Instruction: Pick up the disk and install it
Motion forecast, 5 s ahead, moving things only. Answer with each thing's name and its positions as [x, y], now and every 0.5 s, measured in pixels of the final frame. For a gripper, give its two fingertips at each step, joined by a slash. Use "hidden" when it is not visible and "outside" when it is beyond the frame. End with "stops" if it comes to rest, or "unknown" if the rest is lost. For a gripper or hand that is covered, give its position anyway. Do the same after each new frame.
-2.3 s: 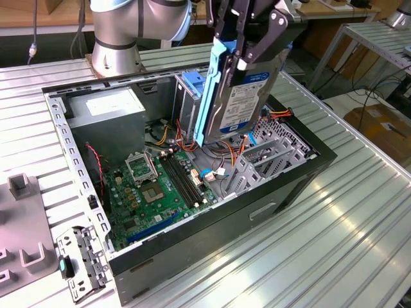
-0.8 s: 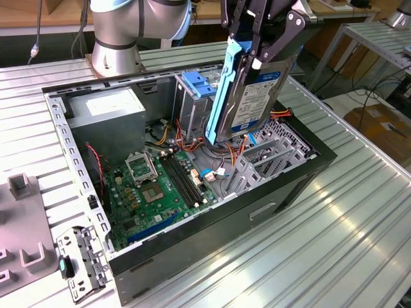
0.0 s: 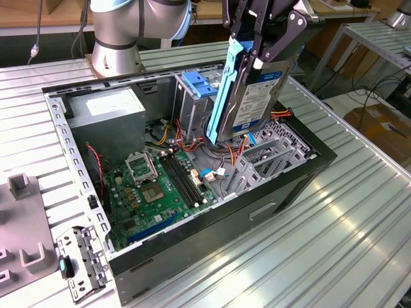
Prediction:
hard disk in blue caddy: [254, 90] [257, 89] [261, 88] [265, 88] [268, 88] [272, 91] [275, 94] [281, 96] [283, 101] [283, 104] [282, 108]
gripper: [237, 69]/[250, 81] [244, 68]/[256, 80] [250, 67]/[262, 78] [252, 66]/[265, 77] [252, 66]/[265, 77] [253, 67]/[266, 78] [264, 73]/[277, 85] [274, 75]/[287, 86] [274, 80]/[286, 91] [275, 84]/[288, 95] [275, 87]/[287, 98]

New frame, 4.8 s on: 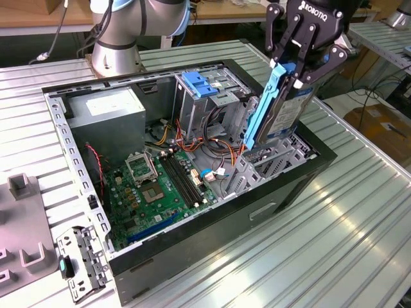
hard disk in blue caddy: [283, 106] [281, 111] [279, 116] [279, 117] [279, 118] [279, 119] [279, 120] [278, 122] [273, 132] [267, 145] [261, 157]
gripper: [275, 86]/[287, 96] [274, 92]/[285, 102] [274, 97]/[286, 108] [275, 98]/[287, 108] [275, 98]/[287, 108] [274, 99]/[285, 110] [273, 101]/[284, 112] [272, 102]/[284, 113] [272, 102]/[284, 113] [272, 102]/[284, 113] [268, 102]/[285, 119]

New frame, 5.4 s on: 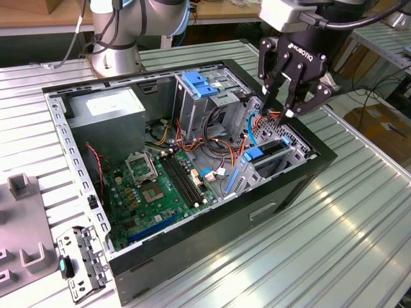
gripper: [266, 108]/[282, 123] [269, 120]/[272, 123] [268, 125]/[268, 126] [265, 131]/[266, 131] [264, 134]/[264, 135] [263, 135]/[263, 135] [263, 135]/[263, 135] [263, 135]/[263, 136] [264, 135]/[264, 135] [272, 132]/[273, 132] [281, 128]/[282, 128]

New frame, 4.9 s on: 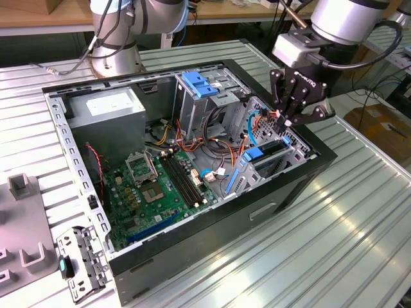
gripper: [280, 129]/[280, 129] [283, 128]/[283, 128] [284, 126]/[284, 126] [286, 122]/[286, 122] [289, 120]/[289, 120] [290, 120]/[290, 120] [290, 117]/[291, 117] stops

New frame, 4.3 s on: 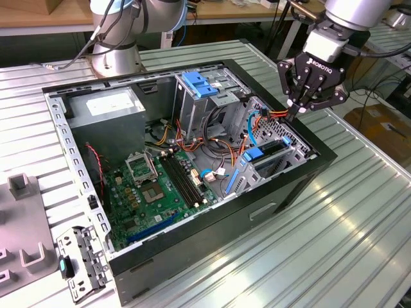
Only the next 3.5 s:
gripper: [291, 116]/[291, 116] [291, 116]/[291, 116] [292, 116]/[292, 116] [297, 110]/[297, 110] [294, 106]/[294, 106] stops

